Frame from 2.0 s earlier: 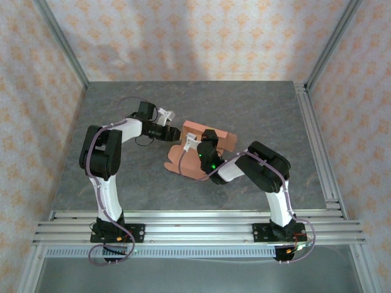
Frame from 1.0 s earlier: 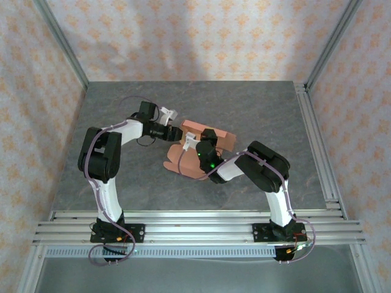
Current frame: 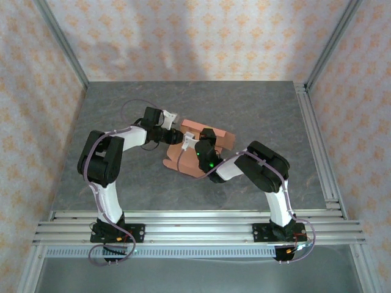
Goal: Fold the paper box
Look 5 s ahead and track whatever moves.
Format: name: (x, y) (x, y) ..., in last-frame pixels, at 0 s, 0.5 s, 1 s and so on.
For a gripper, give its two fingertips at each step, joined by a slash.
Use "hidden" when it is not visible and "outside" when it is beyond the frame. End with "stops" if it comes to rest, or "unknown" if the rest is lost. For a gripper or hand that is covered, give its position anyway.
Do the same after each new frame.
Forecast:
robot's right gripper: (208, 128)/(208, 128) (207, 127)/(207, 127) (206, 128)/(206, 128) (207, 128)/(207, 128) (206, 129)/(207, 126) (201, 130)/(207, 120) (194, 130)/(209, 117) (206, 104)/(226, 102) (199, 119)/(211, 119) (190, 124)/(199, 125) (191, 127)/(198, 128)

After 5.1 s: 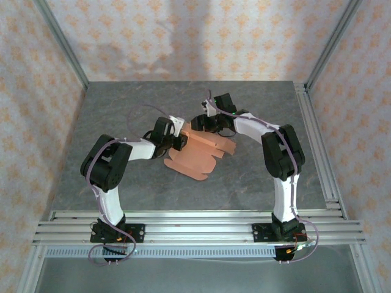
salmon-pink paper box: (199, 151) (198, 151) (198, 152) (200, 157) (200, 155) (201, 150) (206, 138) (210, 124) (211, 119) stops
robot's left gripper: (183, 136)/(186, 138) (184, 135)/(188, 136) (187, 136)/(187, 136) (191, 140)/(191, 141) (197, 136)/(197, 136) (197, 130)/(197, 130) (198, 125)/(198, 125) (198, 112)/(198, 112) (197, 106)/(197, 106) stops
robot's right gripper: (191, 127)/(198, 128) (190, 128)/(197, 130) (191, 129)/(197, 131) (205, 118)/(213, 122) (207, 128)/(212, 130) (203, 126)/(207, 127) (229, 110)/(236, 114) (249, 118)/(255, 124) (238, 112)/(241, 116) (227, 106)/(229, 109) (223, 108)/(225, 110)

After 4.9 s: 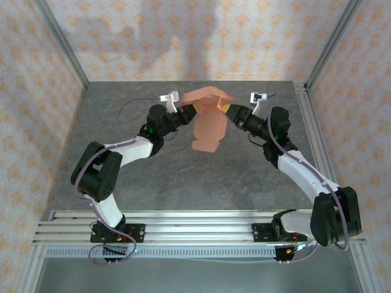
salmon-pink paper box: (210, 115) (211, 118) (211, 121) (205, 119) (196, 122) (193, 125) (192, 125) (191, 126) (191, 126) (192, 125) (194, 122)
robot's left gripper: (197, 106)/(197, 106) (197, 109)/(197, 109) (196, 111)/(196, 111) (187, 111)/(187, 111) (174, 116)/(175, 115) stops
robot's right gripper: (223, 107)/(225, 110) (225, 111)/(225, 111) (225, 114)/(228, 116) (238, 106)/(247, 111) (197, 97)/(212, 99) (188, 97)/(202, 96) (189, 102)/(200, 102) (191, 103)/(194, 103) (192, 103)/(192, 103) (196, 104)/(210, 103) (214, 103)/(227, 101)

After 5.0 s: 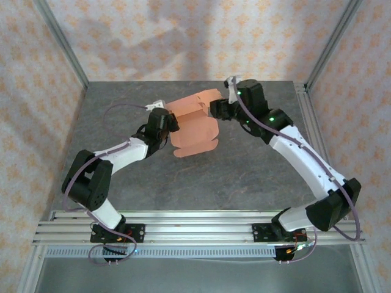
robot's left gripper: (172, 117)/(172, 117) (173, 119)/(173, 119) (173, 121)/(173, 121) (173, 123)/(173, 123) (181, 119)/(181, 119) (184, 118)/(184, 118) (185, 119)/(185, 119) (178, 120)/(179, 120) (171, 125)/(171, 125) stops
robot's right gripper: (213, 104)/(227, 101) (199, 110)/(210, 105) (201, 99)/(211, 95) (199, 103)/(212, 96) (232, 86)/(245, 86) (220, 100)/(227, 99) (207, 115)/(214, 111) (219, 99)/(234, 93) (195, 101)/(207, 94) (191, 102)/(200, 96) (195, 101)/(198, 98)

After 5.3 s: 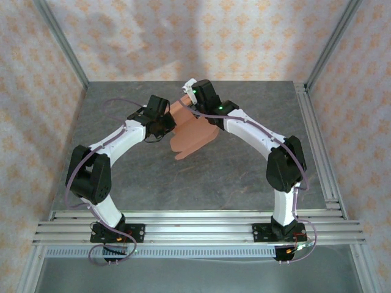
robot's left gripper: (170, 126)/(170, 126) (170, 126)/(170, 126) (172, 127)/(172, 127) (176, 123)/(177, 122) stops
robot's right gripper: (197, 100)/(197, 99) (198, 104)/(204, 101) (231, 82)/(240, 81) (218, 100)/(221, 99) (208, 106)/(212, 105) (199, 108)/(203, 106) (196, 111)/(198, 110) (196, 112)/(197, 111) (197, 108)/(197, 108) (194, 115)/(200, 110) (206, 100)/(215, 96)

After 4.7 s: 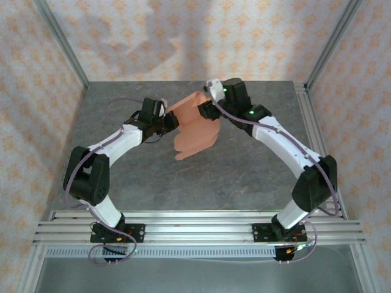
robot's right gripper: (199, 107)/(207, 101) (204, 102)/(212, 98) (199, 108)/(205, 104) (196, 108)/(201, 104) (200, 103)/(201, 102) (198, 102)/(199, 101) (196, 101)/(196, 101) (197, 99)/(197, 99) (194, 98)/(194, 98) (183, 104)/(195, 94) (196, 94)/(215, 88)

